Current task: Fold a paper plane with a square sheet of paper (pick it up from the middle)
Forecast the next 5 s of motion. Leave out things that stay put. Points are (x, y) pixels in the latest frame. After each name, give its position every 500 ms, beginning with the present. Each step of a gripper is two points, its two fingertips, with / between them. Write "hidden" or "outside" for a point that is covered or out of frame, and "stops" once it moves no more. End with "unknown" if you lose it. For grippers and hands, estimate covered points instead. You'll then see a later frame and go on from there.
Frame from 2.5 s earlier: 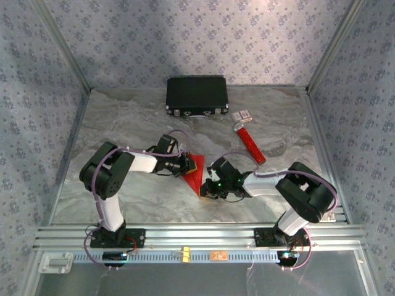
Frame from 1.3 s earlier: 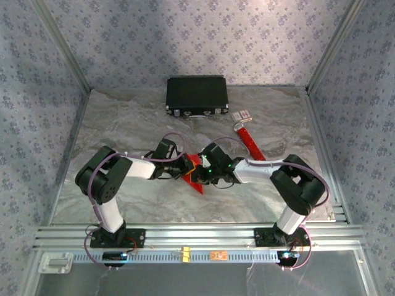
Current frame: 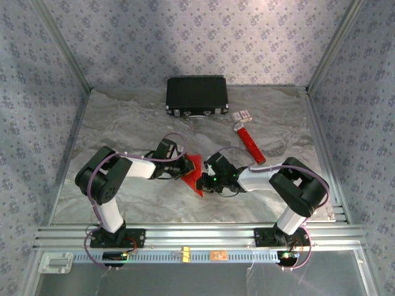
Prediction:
robot's left gripper: (194, 169)/(194, 169) (194, 169)/(194, 169) (194, 169)/(194, 169) (193, 170)/(194, 169) (194, 173)/(195, 173) (199, 175)/(200, 175) stops
robot's right gripper: (196, 188)/(197, 188) (195, 181)/(196, 182) (196, 186)/(196, 186) (197, 188)/(197, 188) (199, 188)/(199, 188) (199, 188)/(199, 188) (201, 186)/(201, 187) (207, 182)/(207, 182) (198, 183)/(199, 183) (199, 190)/(199, 190) (202, 195)/(202, 195)

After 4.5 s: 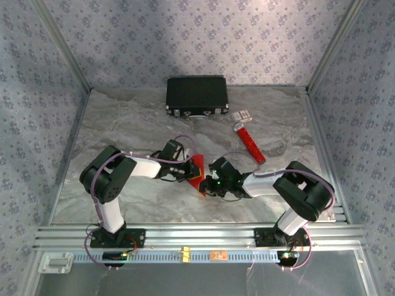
robot's left gripper: (200, 175)/(200, 175) (200, 175)/(200, 175) (200, 174)/(200, 174) (200, 174)/(200, 174) (199, 174)/(199, 174) (198, 173)/(198, 173) (194, 173)/(195, 172) (197, 172)/(197, 172) (190, 164)/(190, 164) (185, 161)/(186, 160) (197, 167)/(197, 166)
robot's right gripper: (199, 190)/(199, 190) (202, 195)/(203, 195) (197, 183)/(198, 184) (202, 197)/(202, 197) (206, 185)/(206, 185) (198, 181)/(198, 181) (200, 182)/(200, 182) (200, 183)/(200, 183) (200, 183)/(200, 183) (203, 184)/(203, 184) (205, 184)/(205, 184)

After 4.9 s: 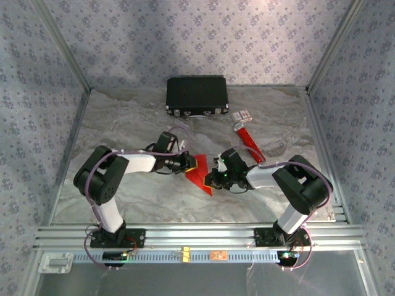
robot's left gripper: (196, 166)/(197, 166) (193, 161)/(194, 161) (182, 152)/(183, 151) (200, 164)/(201, 164) (199, 167)/(200, 167) (199, 167)/(200, 167) (196, 166)/(199, 164) (195, 152)/(197, 151) (199, 165)/(200, 164) stops
robot's right gripper: (205, 184)/(205, 184) (205, 184)/(205, 184) (206, 184)/(206, 184) (206, 184)/(206, 184) (203, 178)/(203, 179) (207, 190)/(207, 190) (216, 198)/(216, 198) (217, 189)/(217, 189) (213, 186)/(215, 187) (210, 193)/(213, 194) (211, 194)/(214, 195)

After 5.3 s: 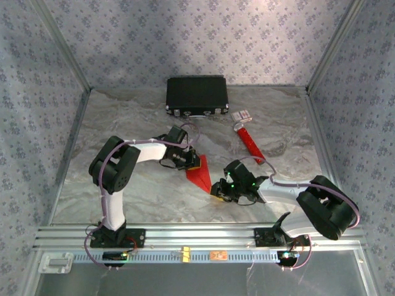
red folded paper: (199, 172) (199, 172) (199, 172) (198, 172) (198, 171) (201, 167) (209, 158) (227, 149) (210, 171) (205, 174) (203, 174)
robot's left gripper: (199, 168)/(200, 167) (198, 167)/(200, 167) (198, 167)/(199, 166) (197, 167)/(198, 166) (197, 167)/(198, 166) (196, 167)/(198, 166) (181, 155)/(189, 151) (157, 157)/(165, 151) (148, 158)/(156, 152) (155, 161)/(162, 156) (171, 166)/(174, 163)
robot's right gripper: (211, 194)/(214, 196) (212, 195)/(215, 197) (212, 194)/(216, 196) (211, 192)/(215, 194) (208, 186)/(211, 189) (207, 183)/(208, 183) (216, 169)/(217, 169) (232, 166)/(232, 166) (205, 187)/(210, 184) (214, 179)/(218, 180) (206, 183)/(207, 183)

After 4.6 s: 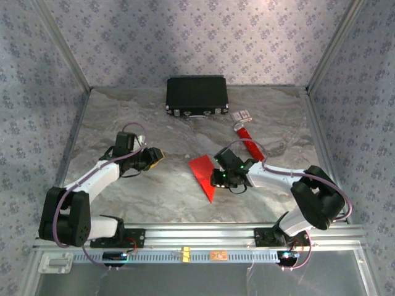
robot's left gripper: (158, 161)/(163, 157) (175, 166)/(178, 164) (187, 162)/(189, 160) (191, 163)/(193, 161) (196, 167)/(196, 167) (195, 171)/(195, 171) stops
robot's right gripper: (213, 183)/(215, 183) (204, 182)/(205, 182) (198, 180)/(201, 182) (217, 169)/(221, 172) (219, 171)/(222, 173) (212, 173)/(218, 176) (209, 174)/(216, 178) (207, 168)/(213, 171) (207, 163)/(214, 166) (205, 165)/(210, 168) (203, 166)/(208, 168)

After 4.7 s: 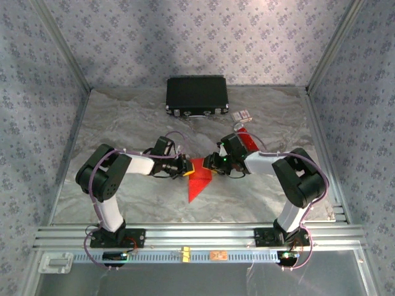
red folded paper: (199, 176) (198, 176) (197, 176) (196, 176) (198, 173) (200, 170) (202, 169) (203, 168) stops
robot's left gripper: (193, 171)/(194, 170) (191, 171)/(192, 171) (191, 171)/(191, 171) (191, 171)/(191, 171) (188, 170)/(192, 168) (189, 172)/(196, 173) (193, 180)/(202, 186) (191, 177)/(198, 184) (191, 177)/(194, 180) (192, 178)/(193, 179) (196, 180)/(196, 180)
robot's right gripper: (204, 166)/(209, 168) (203, 165)/(207, 167) (202, 166)/(205, 168) (201, 167)/(204, 169) (204, 167)/(204, 167) (213, 162)/(214, 162) (214, 160)/(214, 161) (214, 160)/(214, 160) (213, 159)/(214, 160) (213, 159)/(215, 161) (222, 159)/(227, 162)

